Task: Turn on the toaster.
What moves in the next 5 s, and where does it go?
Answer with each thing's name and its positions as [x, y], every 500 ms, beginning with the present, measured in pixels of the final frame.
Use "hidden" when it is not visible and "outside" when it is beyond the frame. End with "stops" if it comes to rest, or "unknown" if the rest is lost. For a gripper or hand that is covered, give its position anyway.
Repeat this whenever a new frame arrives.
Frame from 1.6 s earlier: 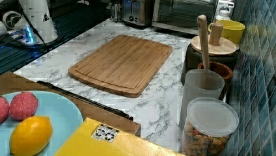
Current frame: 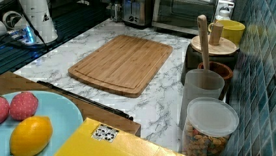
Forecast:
black toaster lever: [131, 1] [131, 1] [131, 1] [131, 1] [131, 1] [131, 1] [131, 1] [131, 1] [131, 1] [131, 3] [131, 10]

